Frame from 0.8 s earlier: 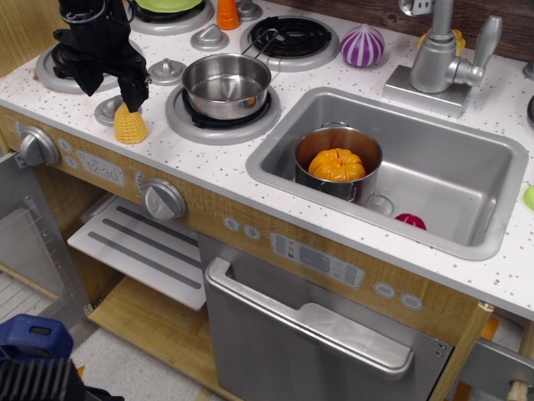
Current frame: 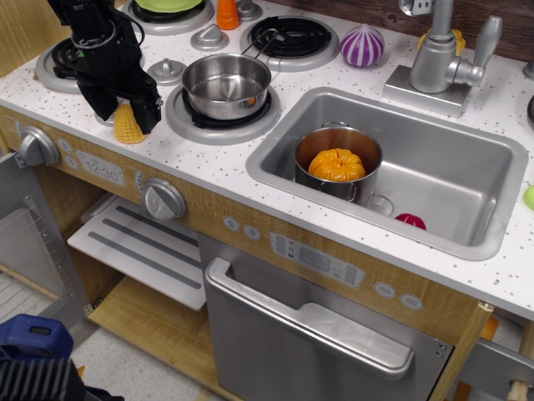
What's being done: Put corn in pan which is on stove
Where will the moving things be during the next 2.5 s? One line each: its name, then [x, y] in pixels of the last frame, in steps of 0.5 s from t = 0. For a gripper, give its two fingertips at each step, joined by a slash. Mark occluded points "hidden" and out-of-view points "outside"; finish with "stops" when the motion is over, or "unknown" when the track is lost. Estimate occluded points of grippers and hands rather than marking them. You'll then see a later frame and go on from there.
yellow toy corn: [129, 124] [134, 125] [137, 128] [131, 107] [147, 77] [196, 60]
black gripper: [106, 119]/[147, 133] [112, 123]/[146, 133] [116, 128]/[141, 135] [110, 106]/[136, 114] [126, 75]/[154, 86] [175, 58]/[203, 70]

